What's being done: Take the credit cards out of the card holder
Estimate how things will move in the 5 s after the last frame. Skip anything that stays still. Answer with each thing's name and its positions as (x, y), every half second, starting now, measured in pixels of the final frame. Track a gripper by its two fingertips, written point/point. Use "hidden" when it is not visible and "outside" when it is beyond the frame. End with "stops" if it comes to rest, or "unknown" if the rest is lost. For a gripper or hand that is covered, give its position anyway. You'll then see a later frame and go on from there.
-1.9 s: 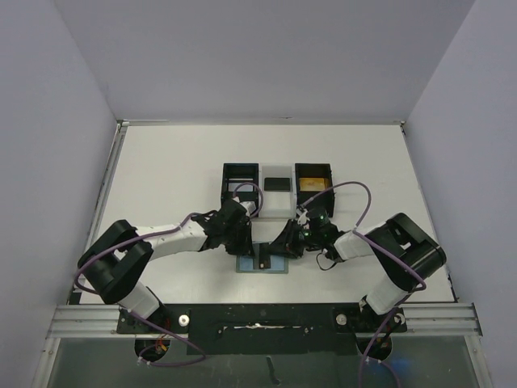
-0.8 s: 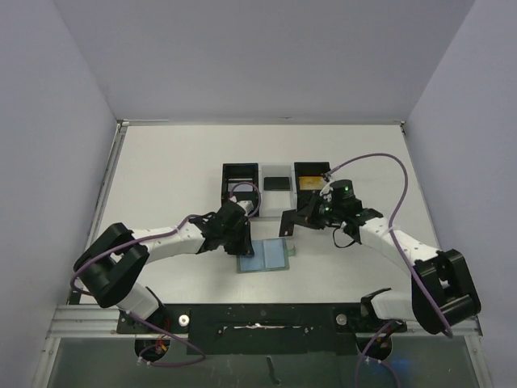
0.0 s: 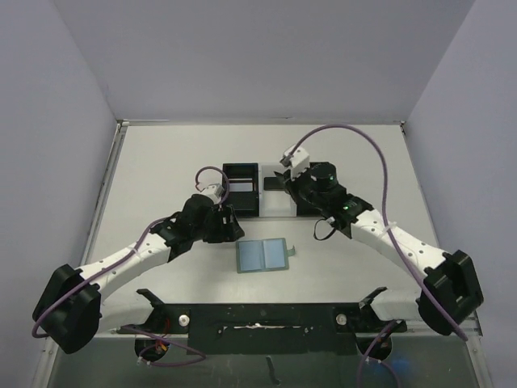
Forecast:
robot's left gripper: (229, 234)/(244, 233) (227, 239)/(242, 238) (229, 243)/(244, 240) (229, 244)/(244, 241) (229, 245)/(243, 242) (233, 247)/(247, 245) (235, 248)/(248, 245) (236, 249)/(249, 246) (239, 253)/(251, 250) (242, 258)/(252, 256) (243, 256)/(252, 254)
robot's right gripper: (285, 181)/(285, 181) (275, 178)/(275, 178) (275, 179)/(275, 179) (274, 177)/(274, 176) (276, 185)/(277, 178) (273, 183)/(277, 171) (281, 171)/(297, 158) (279, 209)/(295, 213) (271, 240)/(282, 243) (273, 250)/(282, 253) (276, 245)/(286, 248)

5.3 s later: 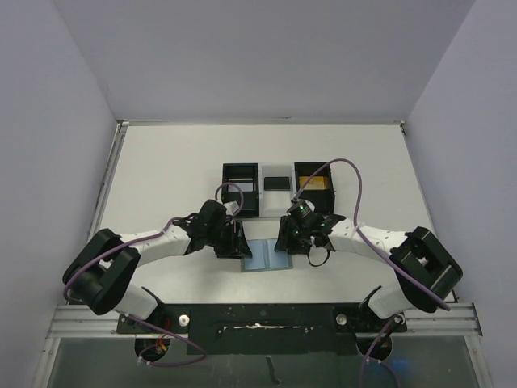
green card holder with blue sleeves: (267, 255) (268, 255) (270, 255) (271, 255) (271, 255) (264, 255) (256, 256) stops
robot's right gripper: (275, 250)/(285, 252) (269, 251)/(271, 251) (275, 245)/(289, 247) (273, 248)/(289, 251) (275, 249)/(292, 251) (273, 250)/(283, 252) (269, 252)/(275, 253) (269, 251)/(276, 253) (269, 251)/(276, 252) (268, 251)/(275, 253) (266, 252)/(269, 252)

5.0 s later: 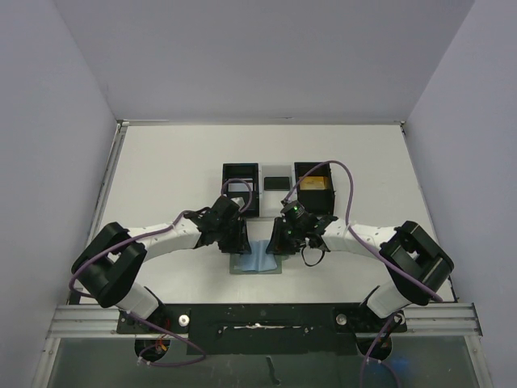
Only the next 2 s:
robot's left gripper: (245, 252)/(251, 251) (245, 252)/(250, 251) (227, 237)/(241, 235) (178, 203)/(196, 195) (132, 183)/(152, 171)
robot's right gripper: (266, 252)/(270, 253) (268, 251)/(270, 251) (283, 222)/(301, 226) (315, 183)/(342, 186) (355, 148)/(386, 154)

